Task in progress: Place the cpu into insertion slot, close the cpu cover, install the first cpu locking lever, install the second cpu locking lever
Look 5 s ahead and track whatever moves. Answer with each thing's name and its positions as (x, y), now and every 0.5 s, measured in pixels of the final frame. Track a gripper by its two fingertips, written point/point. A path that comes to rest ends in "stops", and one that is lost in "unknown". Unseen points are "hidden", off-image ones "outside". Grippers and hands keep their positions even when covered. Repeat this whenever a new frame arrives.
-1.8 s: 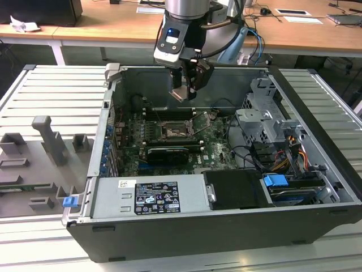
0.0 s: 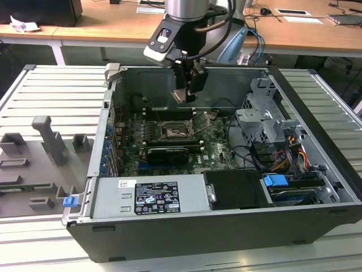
silver square CPU: (183, 95) (183, 97) (183, 98) (183, 99) (183, 100) (183, 102) (183, 103) (183, 106) (182, 108) (182, 110) (182, 112)
gripper: (189, 104)/(181, 93) (188, 105)/(182, 93) (188, 107)/(182, 95) (188, 108)/(182, 97) (188, 109)/(182, 98) (188, 111)/(182, 99) (187, 112)/(182, 100) (187, 115)/(182, 103) (186, 117)/(182, 106) (186, 120)/(181, 108) (185, 122)/(181, 110)

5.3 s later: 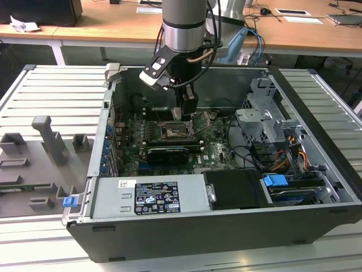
silver square CPU: (182, 113) (181, 115) (181, 117) (181, 119) (181, 121) (181, 121) stops
gripper: (185, 122)/(181, 111) (185, 124)/(181, 112) (185, 126)/(180, 114) (184, 129)/(181, 117) (183, 131)/(182, 118) stops

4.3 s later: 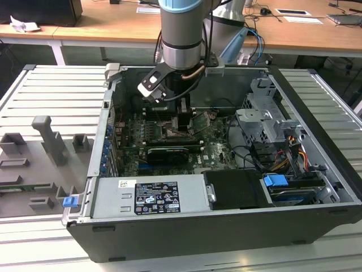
silver square CPU: (181, 123) (181, 123) (181, 124) (181, 124) (179, 126) (177, 127) stops
gripper: (183, 132)/(181, 120) (182, 133)/(181, 121) (182, 133)/(181, 121) (182, 134)/(180, 122) (180, 134)/(179, 123) (177, 136)/(176, 124) (177, 137)/(176, 125) (177, 138)/(176, 126) (177, 138)/(176, 126) (177, 139)/(175, 125) (177, 136)/(176, 123)

